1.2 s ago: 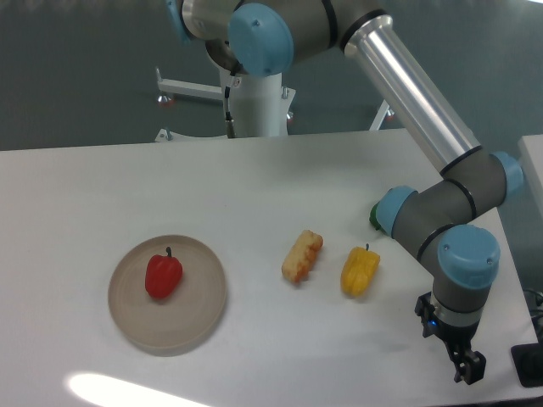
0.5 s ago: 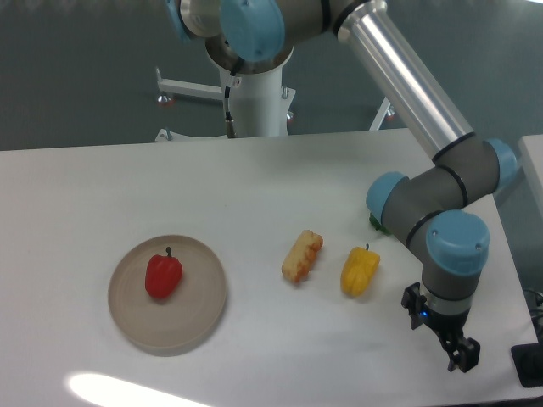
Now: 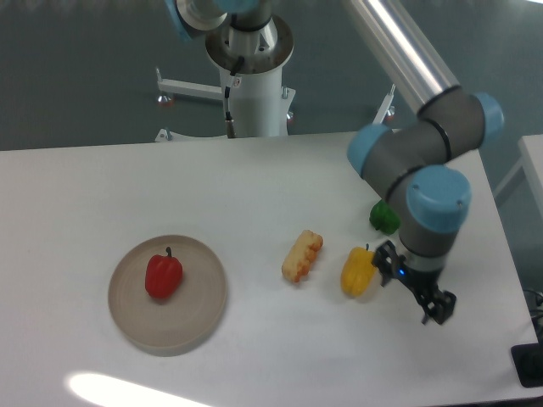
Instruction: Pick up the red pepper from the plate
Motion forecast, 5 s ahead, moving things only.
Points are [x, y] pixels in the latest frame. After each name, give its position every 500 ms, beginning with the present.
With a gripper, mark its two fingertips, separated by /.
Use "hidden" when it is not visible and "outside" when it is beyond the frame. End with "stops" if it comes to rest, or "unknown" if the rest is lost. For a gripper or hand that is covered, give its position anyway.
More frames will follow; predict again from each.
red pepper: [164, 276] [164, 276] [164, 276] [164, 276] [164, 276] [164, 276] [164, 276] [164, 276] [164, 277] [171, 282] [189, 287]
gripper: [421, 312]/[383, 277] [352, 273]/[307, 251] [251, 265]/[203, 252] [202, 263]/[156, 252] [191, 268]/[147, 256] [188, 272]/[145, 260] [189, 275]/[146, 264] [188, 276]/[146, 264] [184, 276]/[151, 267] [179, 275]/[154, 268] [197, 286]/[172, 280]

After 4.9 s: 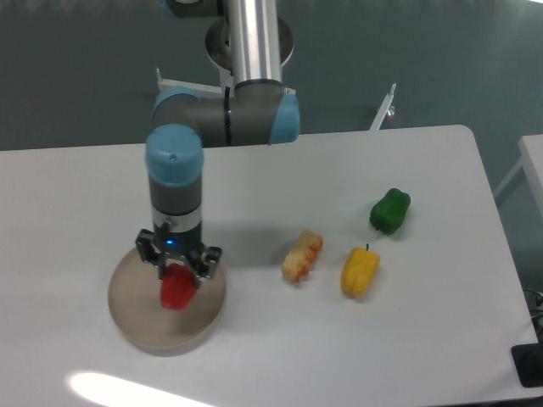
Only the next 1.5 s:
red pepper: [178, 287] [274, 286] [340, 273] [370, 268]
gripper: [188, 283]/[163, 276] [292, 285]/[266, 276] [362, 274]/[337, 263] [388, 269]/[363, 257]

